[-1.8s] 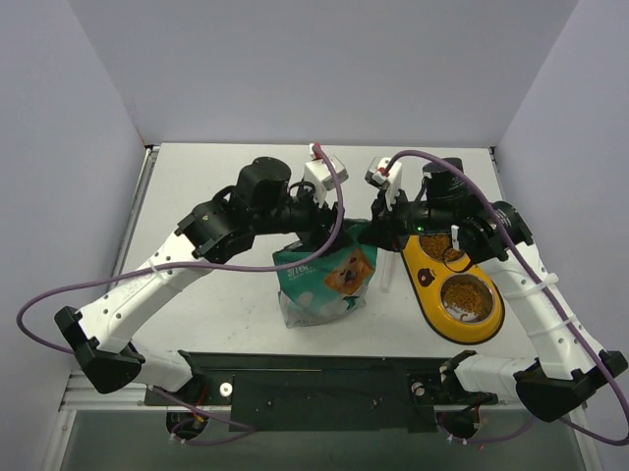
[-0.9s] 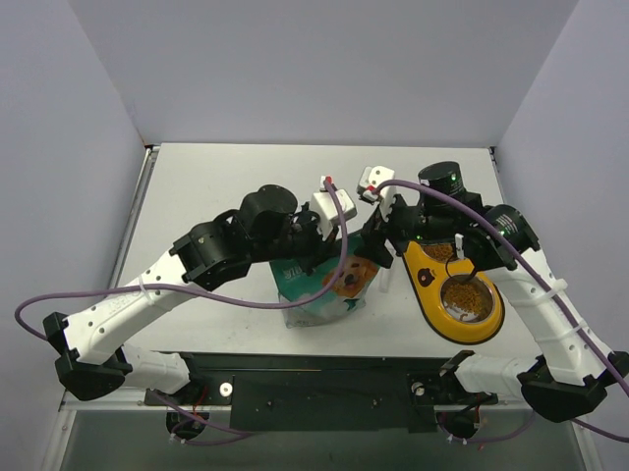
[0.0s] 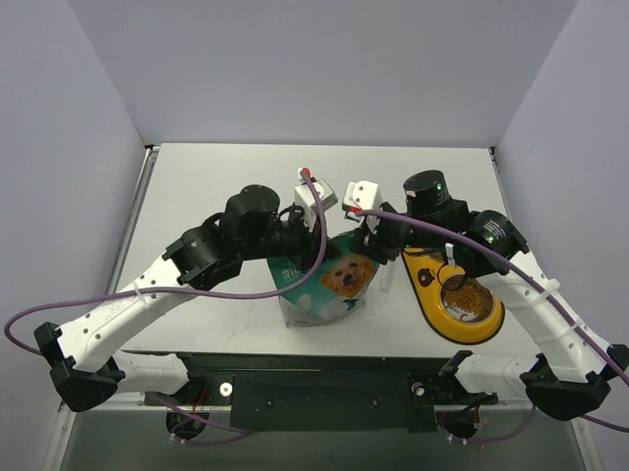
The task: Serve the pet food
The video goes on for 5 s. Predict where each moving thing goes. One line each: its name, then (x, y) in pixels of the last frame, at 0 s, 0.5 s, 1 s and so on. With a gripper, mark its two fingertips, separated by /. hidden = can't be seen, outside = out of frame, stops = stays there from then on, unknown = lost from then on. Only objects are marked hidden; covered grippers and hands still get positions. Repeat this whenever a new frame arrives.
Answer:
robot's left gripper: (340, 252)/(341, 253) (322, 247)/(332, 259) (328, 255)/(328, 255) (326, 253)/(326, 253) (319, 247)/(328, 258) (326, 254)/(326, 254) (326, 257)/(326, 257) (308, 246)/(324, 268) (317, 250)/(317, 250) (313, 251)/(313, 251) (313, 255)/(313, 255)
robot's right gripper: (352, 244)/(354, 235) (356, 242)/(356, 242) (347, 250)/(351, 235) (341, 244)/(341, 244) (350, 243)/(350, 243) (355, 249)/(355, 248) (342, 250)/(342, 250) (344, 247)/(344, 247) (348, 246)/(348, 246) (350, 248)/(350, 248) (330, 252)/(333, 239)

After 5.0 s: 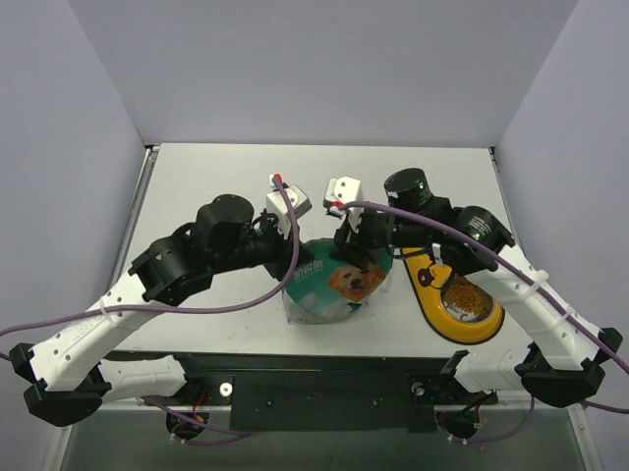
green pet food bag: (332, 278) (331, 277) (331, 274) (330, 273) (329, 274) (328, 278) (319, 281) stops
robot's left gripper: (313, 255)/(313, 255) (317, 248)/(317, 248) (315, 240)/(315, 240) (311, 240)/(311, 240) (308, 245)/(308, 245) (307, 253)/(307, 253) (288, 258)/(288, 258) (289, 259)/(289, 259) (290, 259)/(290, 259) (284, 243)/(303, 263) (267, 219)/(293, 234)
robot's right gripper: (330, 252)/(334, 239) (334, 245)/(334, 245) (347, 233)/(347, 233) (364, 224)/(364, 224) (367, 226)/(367, 226) (379, 234)/(379, 234) (402, 247)/(417, 230) (353, 253)/(368, 229) (341, 248)/(346, 238) (348, 254)/(363, 230) (360, 243)/(384, 225)

